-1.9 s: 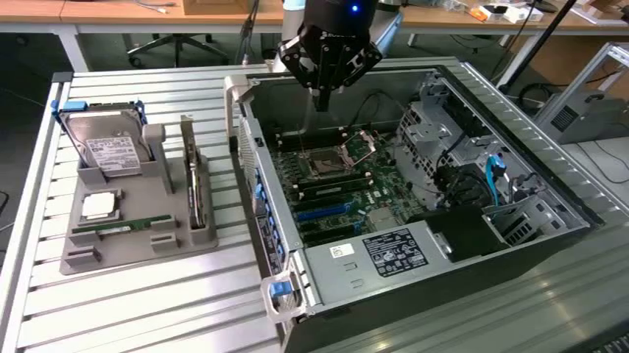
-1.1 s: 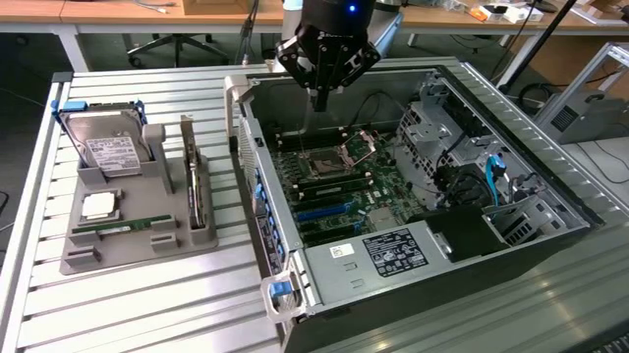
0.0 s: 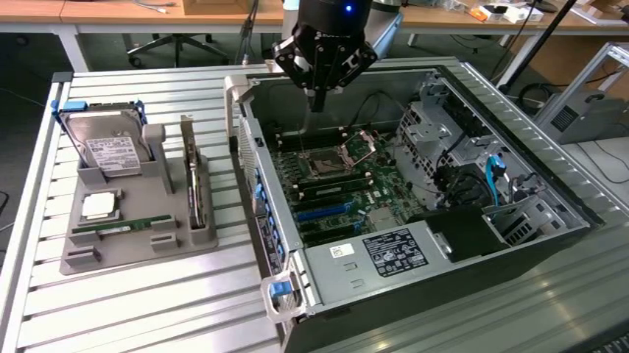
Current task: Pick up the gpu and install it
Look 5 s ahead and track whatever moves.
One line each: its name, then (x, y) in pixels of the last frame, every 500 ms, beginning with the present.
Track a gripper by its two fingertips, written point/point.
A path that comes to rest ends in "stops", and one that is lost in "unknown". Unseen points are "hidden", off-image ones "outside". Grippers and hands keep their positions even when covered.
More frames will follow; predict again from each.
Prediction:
gripper: (315, 107)/(315, 107) (314, 107)/(313, 107) (313, 107)/(312, 107) (311, 107)/(311, 107) (309, 107)/(309, 107) (308, 107)/(308, 107) (306, 107)/(306, 107) stops

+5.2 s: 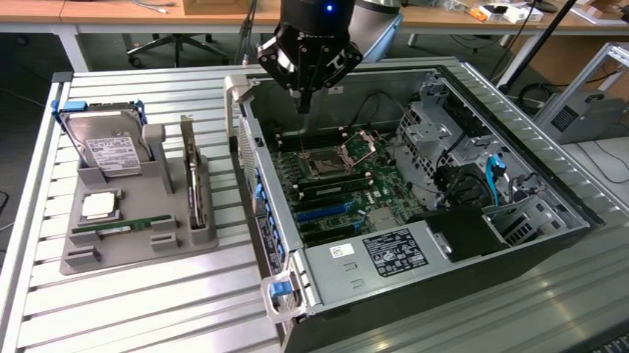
gripper: (302, 108)/(302, 108) (301, 108)/(300, 108) (300, 108)/(299, 108) (299, 108)/(298, 108) (298, 108)/(297, 108) (296, 109)/(296, 109) (294, 109)/(294, 109) (293, 109)/(292, 109) stops

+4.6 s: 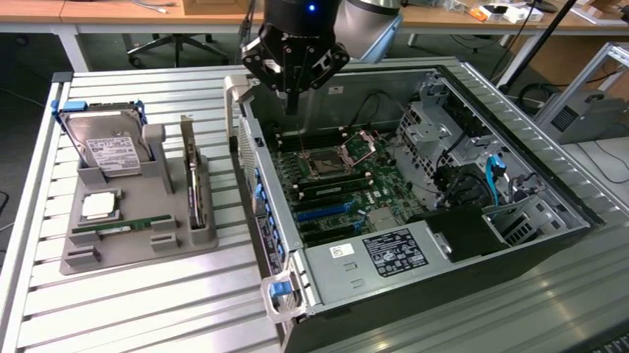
gripper: (290, 109)/(289, 109) (289, 109)/(288, 109) (287, 109)/(287, 110) (286, 110)/(286, 110) (285, 110)/(284, 110) (283, 110)/(283, 110) (281, 110)/(281, 110) (279, 110)/(279, 110) stops

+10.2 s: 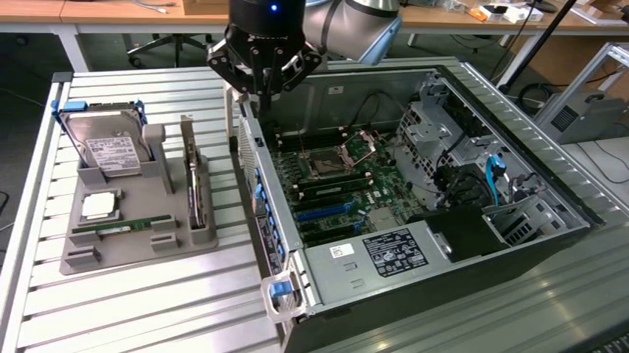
gripper: (264, 112)/(263, 112) (263, 112)/(262, 112) (261, 112)/(260, 112) (259, 113)/(258, 113) (257, 113)/(257, 113) (256, 113)/(256, 113) (255, 113)/(255, 113) (254, 113)/(254, 113) (253, 113)/(252, 113) stops

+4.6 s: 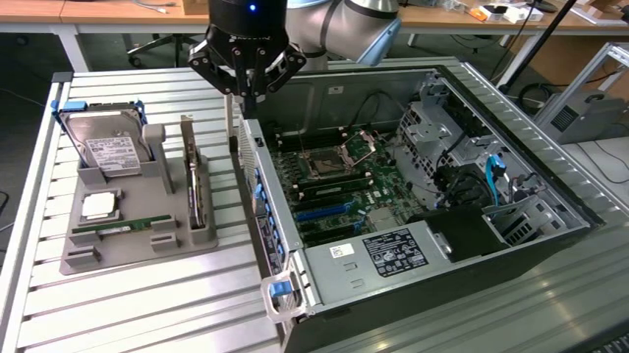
gripper: (250, 113)/(250, 113) (248, 114)/(247, 114) (246, 114)/(246, 114) (245, 114)/(244, 114) (243, 114)/(243, 114) (242, 114)/(242, 114) (240, 115)/(240, 115) (239, 115)/(238, 115) stops

